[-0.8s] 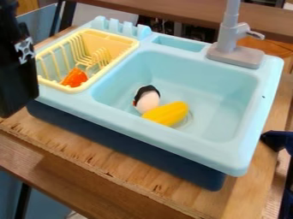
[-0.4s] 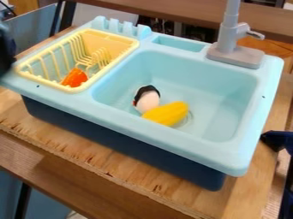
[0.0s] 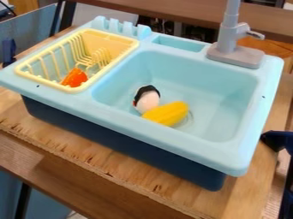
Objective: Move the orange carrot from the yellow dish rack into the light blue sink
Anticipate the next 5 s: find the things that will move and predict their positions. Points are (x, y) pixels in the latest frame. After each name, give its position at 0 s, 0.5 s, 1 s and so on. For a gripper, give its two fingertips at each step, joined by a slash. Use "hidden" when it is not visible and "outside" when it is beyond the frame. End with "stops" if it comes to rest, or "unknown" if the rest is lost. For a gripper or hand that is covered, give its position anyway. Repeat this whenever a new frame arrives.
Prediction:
orange toy carrot: (73, 80) (73, 80) (73, 80) (73, 80) (73, 80) (73, 80) (73, 80) (73, 80) (71, 80) (69, 81) (59, 34)
black robot gripper: outside outside outside outside outside (41, 50)/(71, 59) (45, 56)/(76, 65) (55, 67)/(85, 75) (58, 76)/(83, 82) (58, 84)/(77, 89) (50, 41)/(69, 48)

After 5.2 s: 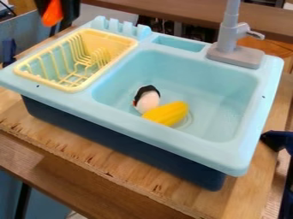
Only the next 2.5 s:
orange toy carrot: (54, 11) (98, 33) (140, 64) (182, 95) (177, 101) (192, 111)
black robot gripper: (46, 19)/(65, 27) (89, 40)/(112, 46) (130, 71)/(153, 78) (172, 102)/(195, 110) (167, 107)/(189, 115) (182, 117)/(205, 126)

